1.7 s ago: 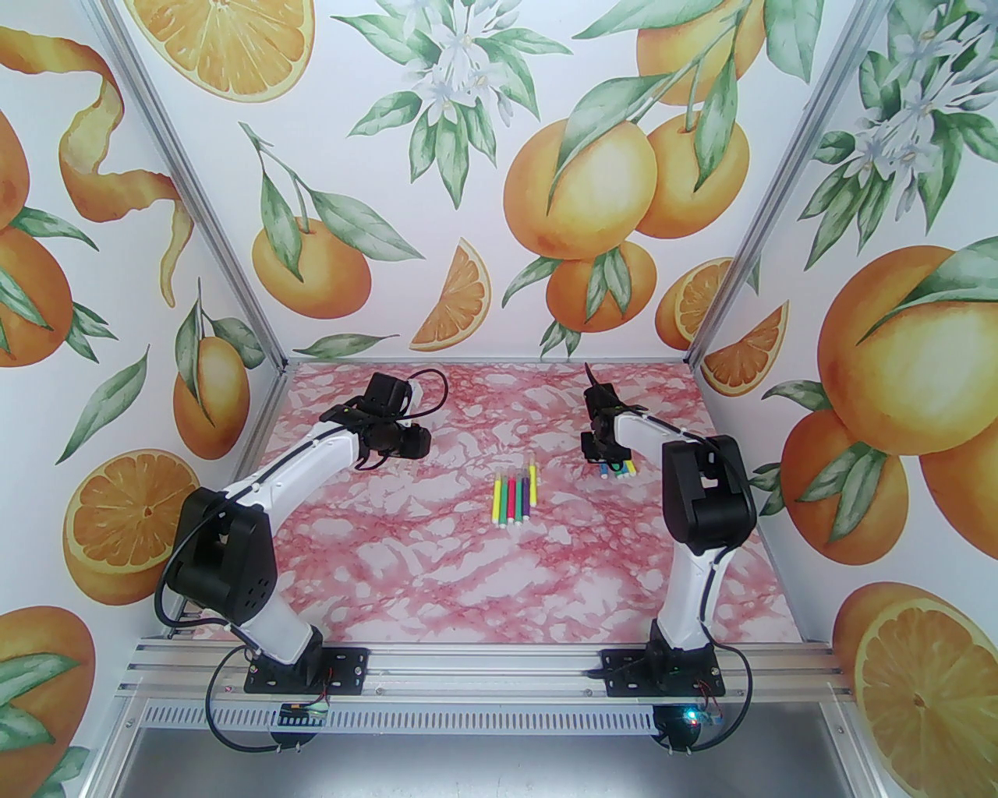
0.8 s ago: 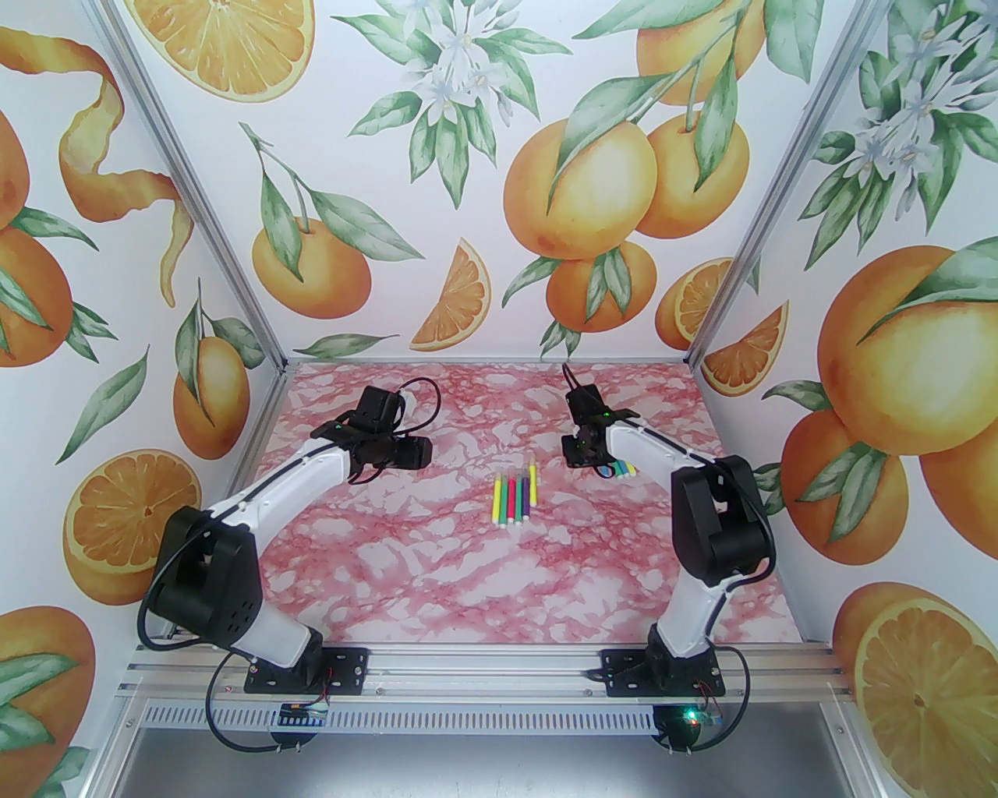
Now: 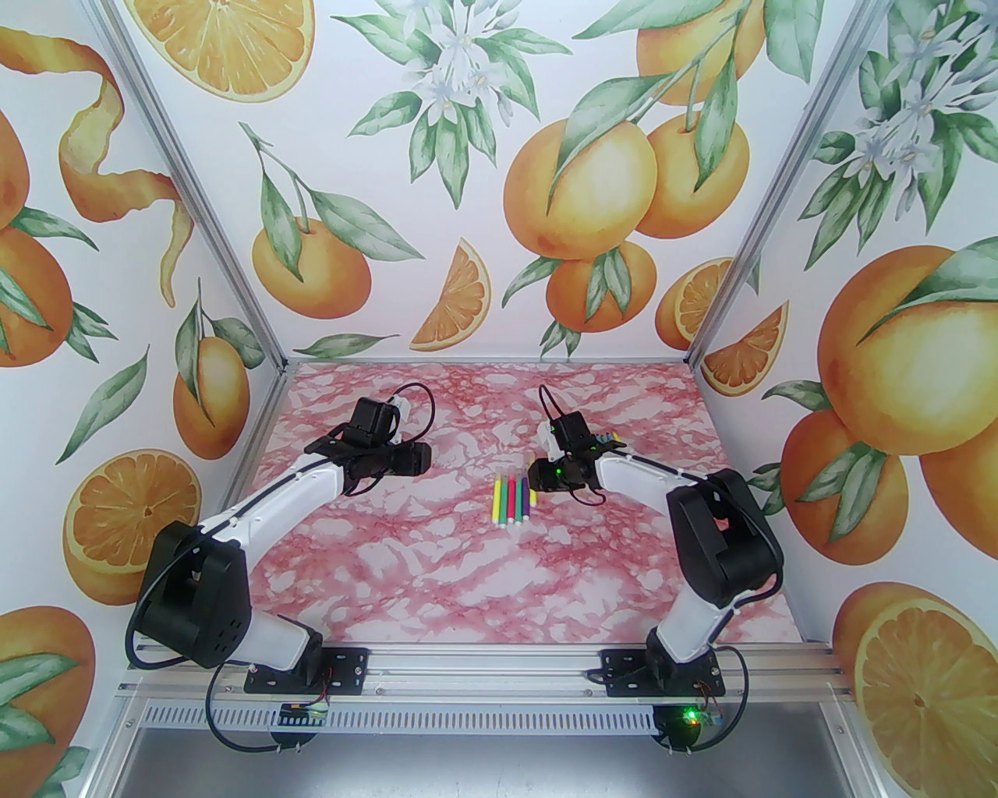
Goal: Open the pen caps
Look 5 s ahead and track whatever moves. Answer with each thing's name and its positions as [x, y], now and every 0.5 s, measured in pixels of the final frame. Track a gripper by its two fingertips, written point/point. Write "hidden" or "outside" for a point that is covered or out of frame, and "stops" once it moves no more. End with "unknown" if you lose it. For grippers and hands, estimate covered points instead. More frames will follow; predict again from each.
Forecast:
yellow highlighter pen: [533, 485] [533, 485] [534, 485] [544, 484] [552, 482] [551, 482] [549, 483] [548, 482] [543, 477] [527, 475] [511, 477]
translucent yellow pen cap: [532, 464] [532, 464] [533, 464] hidden hidden hidden [541, 463] [541, 462] [535, 454] [517, 451] [499, 449]
left gripper: [429, 463]/[427, 452] [429, 464]/[427, 454] [429, 465]/[427, 455] [429, 466]/[427, 455] [428, 467]/[426, 456] [427, 468]/[425, 458] [426, 469]/[424, 460] [425, 469]/[423, 459] [437, 462]/[435, 453] [456, 455]/[453, 447] [476, 456]/[474, 447]
right gripper: [530, 483]/[536, 477] [527, 485]/[534, 480] [528, 489]/[537, 485] [537, 491]/[547, 488] [543, 492]/[554, 489] [545, 491]/[554, 489] [547, 489]/[554, 488] [547, 488]/[553, 487] [541, 482]/[547, 480] [526, 479]/[531, 476] [510, 480]/[514, 477]

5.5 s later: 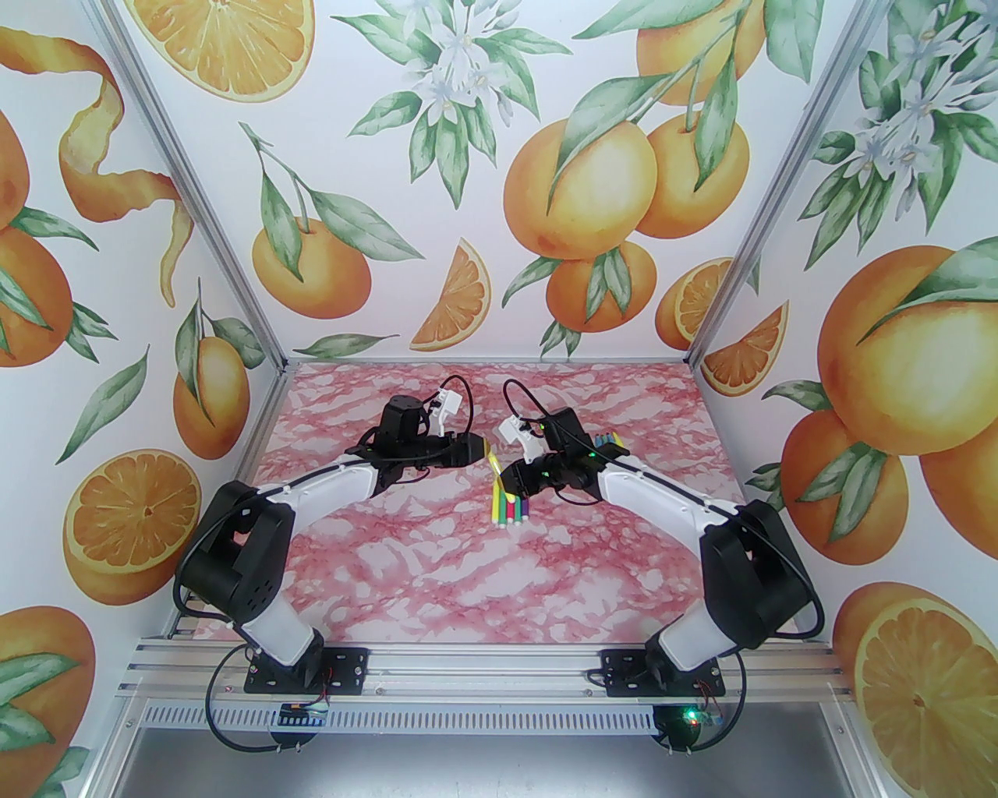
yellow highlighter pen: [502, 478] [496, 480] [496, 479] [496, 479] [496, 478] [496, 477] [496, 477] [499, 489] [519, 481] [542, 469] [569, 462]
left gripper: [485, 452]/[482, 443] [487, 452]/[483, 443] [487, 450]/[483, 443] [487, 448]/[483, 443] [487, 447]/[483, 443] [487, 446]/[483, 443] [485, 444]/[482, 441] [479, 436]/[476, 433] [462, 438]/[460, 435] [448, 443]/[446, 440] [443, 458]/[441, 455]
right gripper: [502, 483]/[507, 478] [496, 486]/[501, 482] [495, 485]/[500, 480] [495, 484]/[499, 479] [494, 482]/[499, 477] [494, 480]/[499, 475] [494, 480]/[499, 475] [497, 494]/[502, 489] [516, 485]/[522, 481] [539, 473]/[546, 470] [566, 468]/[572, 466]

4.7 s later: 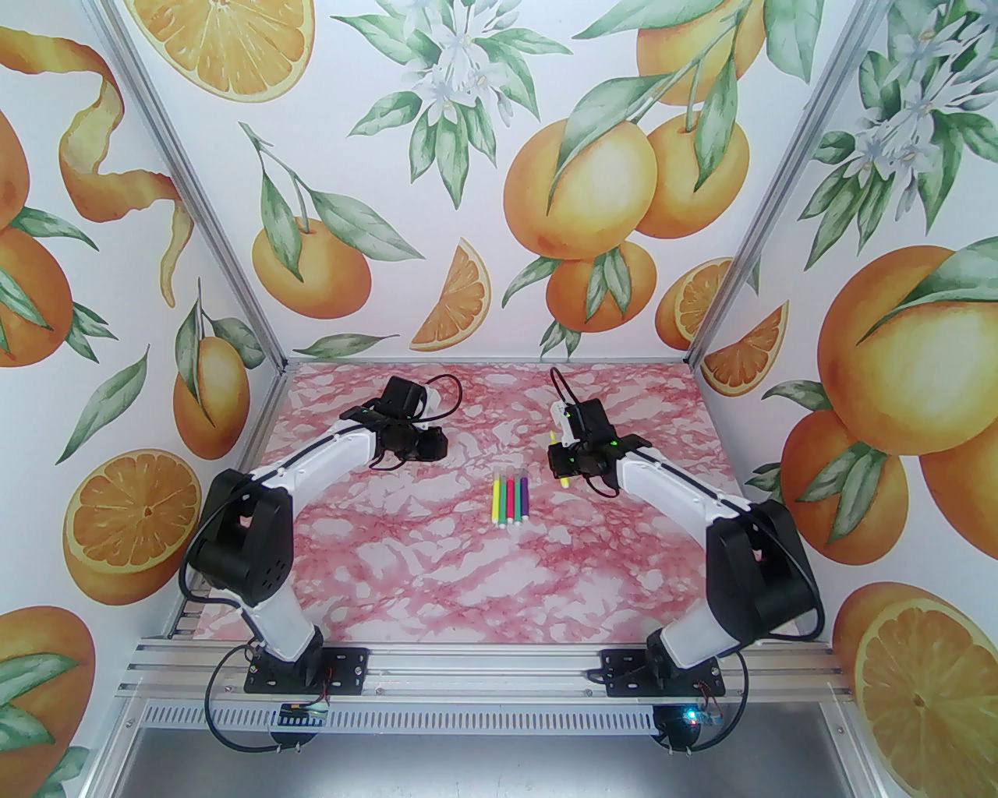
yellow highlighter pen: [558, 460] [577, 463] [585, 461] [588, 462] [590, 463] stops
left gripper: [444, 450]/[443, 447] [441, 463]/[440, 460] [438, 466]/[437, 463] [437, 469]/[436, 466] [437, 471]/[435, 468] [439, 470]/[433, 467] [440, 462]/[431, 459] [441, 448]/[435, 441] [439, 451]/[435, 443] [437, 454]/[435, 445] [434, 461]/[433, 451]
right gripper: [555, 466]/[561, 463] [574, 469]/[580, 468] [582, 468]/[588, 466] [585, 467]/[591, 465] [587, 467]/[593, 465] [587, 468]/[594, 466] [584, 467]/[595, 465] [580, 465]/[591, 463] [564, 468]/[574, 465] [549, 471]/[557, 467] [531, 483]/[539, 478]

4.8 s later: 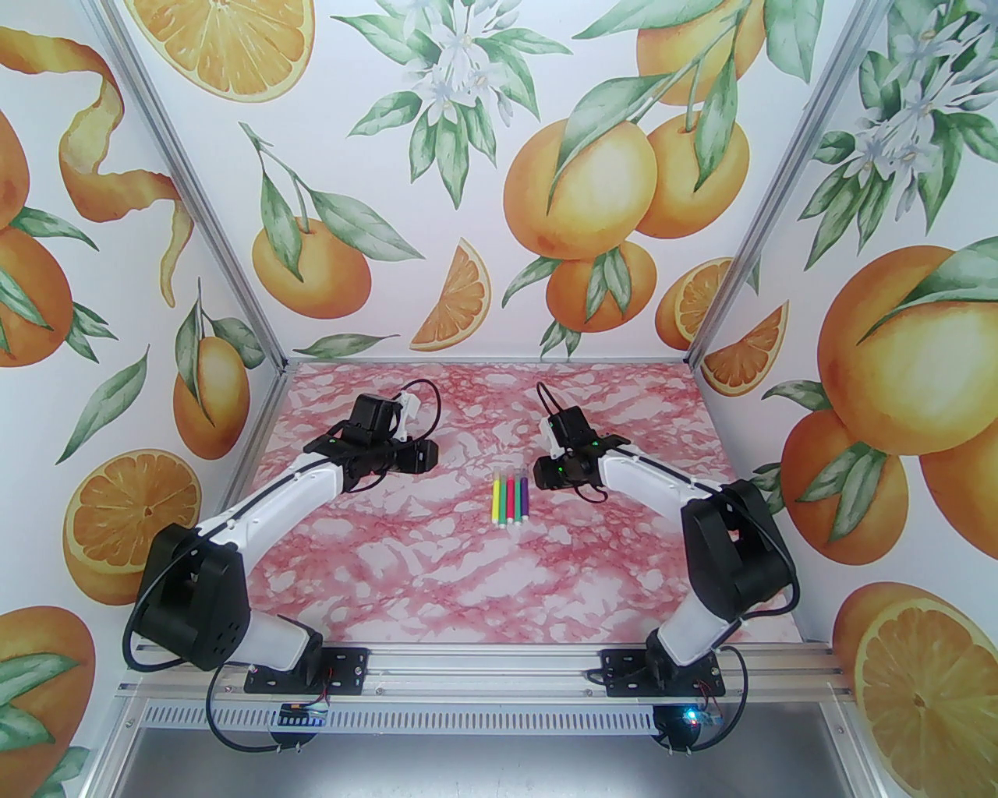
purple highlighter pen: [526, 496] [526, 496] [526, 496] [528, 496] [537, 495] [542, 494] [540, 493] [535, 487] [524, 480] [510, 478] [504, 479]
translucent purple pen cap: [524, 474] [524, 474] [524, 474] [525, 474] hidden hidden hidden hidden [514, 454] [498, 451] [491, 450]
left gripper: [435, 460]/[434, 450] [432, 462]/[431, 452] [432, 464]/[430, 453] [432, 464]/[430, 454] [431, 464]/[430, 454] [430, 464]/[429, 454] [432, 464]/[431, 453] [442, 461]/[440, 451] [460, 458]/[458, 448] [478, 455]/[476, 446] [486, 453]/[484, 444]
right gripper: [536, 478]/[544, 474] [523, 489]/[531, 484] [520, 496]/[529, 492] [522, 501]/[531, 498] [529, 502]/[539, 499] [537, 501]/[545, 499] [539, 499]/[545, 498] [534, 493]/[540, 491] [522, 483]/[527, 479] [509, 482]/[514, 477] [504, 482]/[509, 478]

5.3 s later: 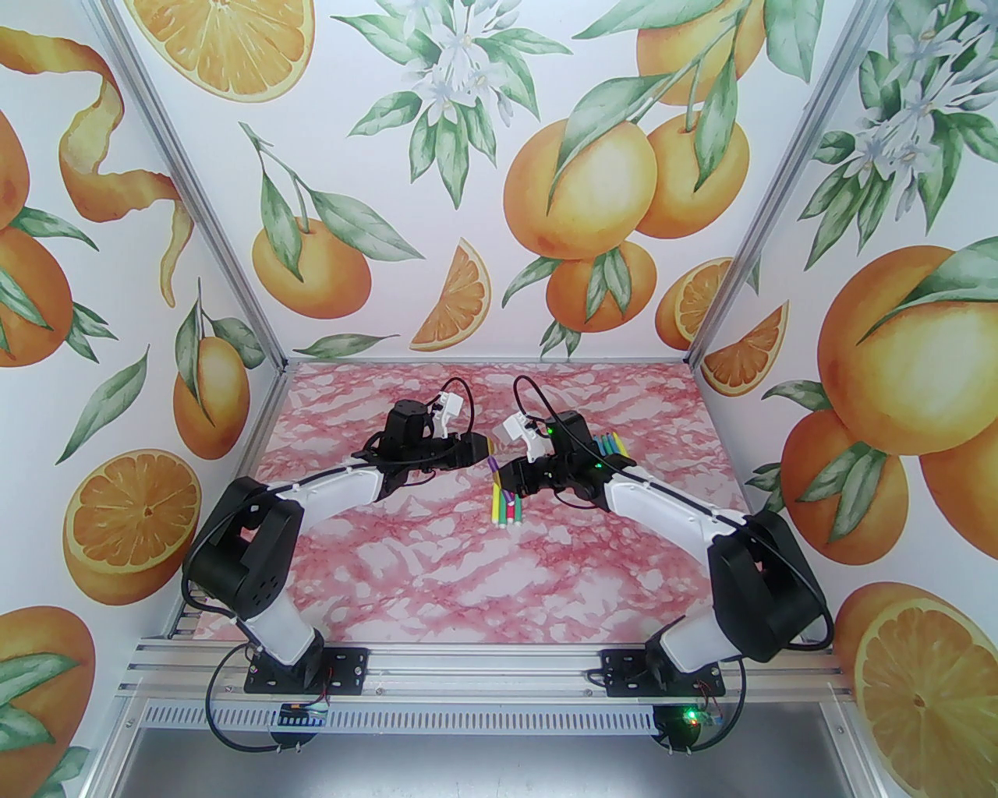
purple highlighter pen: [502, 480] [501, 480] [501, 480] [500, 480] [499, 478] [499, 480] [504, 494] [529, 484] [559, 468] [574, 463] [579, 464]
translucent purple pen cap: [488, 450] [485, 452] [486, 451] [489, 448] [488, 444] [481, 436] [460, 417] hidden hidden hidden hidden
left gripper: [490, 452]/[487, 443] [490, 450]/[487, 441] [490, 450]/[487, 441] [490, 446]/[487, 442] [489, 443]/[487, 440] [482, 436]/[481, 433] [461, 418]/[460, 415] [453, 429]/[451, 426] [448, 446]/[446, 443] [445, 460]/[444, 457] [444, 465]/[443, 462]
right gripper: [502, 483]/[507, 478] [501, 483]/[505, 478] [500, 483]/[505, 478] [498, 484]/[503, 479] [497, 485]/[502, 480] [497, 490]/[504, 485] [505, 506]/[511, 502] [529, 496]/[535, 493] [556, 479]/[563, 477] [573, 476]/[579, 474] [577, 476]/[583, 475]

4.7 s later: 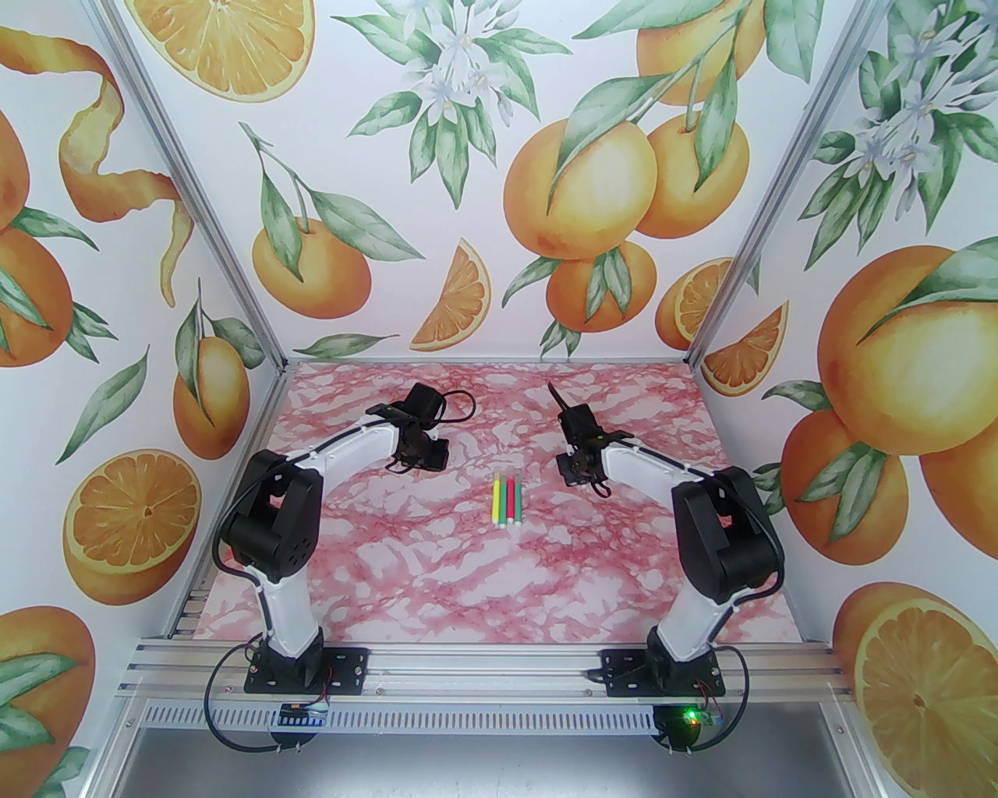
right gripper: [574, 477]/[580, 475] [579, 476]/[585, 474] [583, 477]/[589, 475] [584, 477]/[591, 475] [585, 477]/[592, 475] [585, 477]/[593, 475] [583, 476]/[594, 474] [576, 476]/[586, 472] [544, 484]/[553, 480] [522, 494]/[530, 488] [516, 502]/[524, 497]

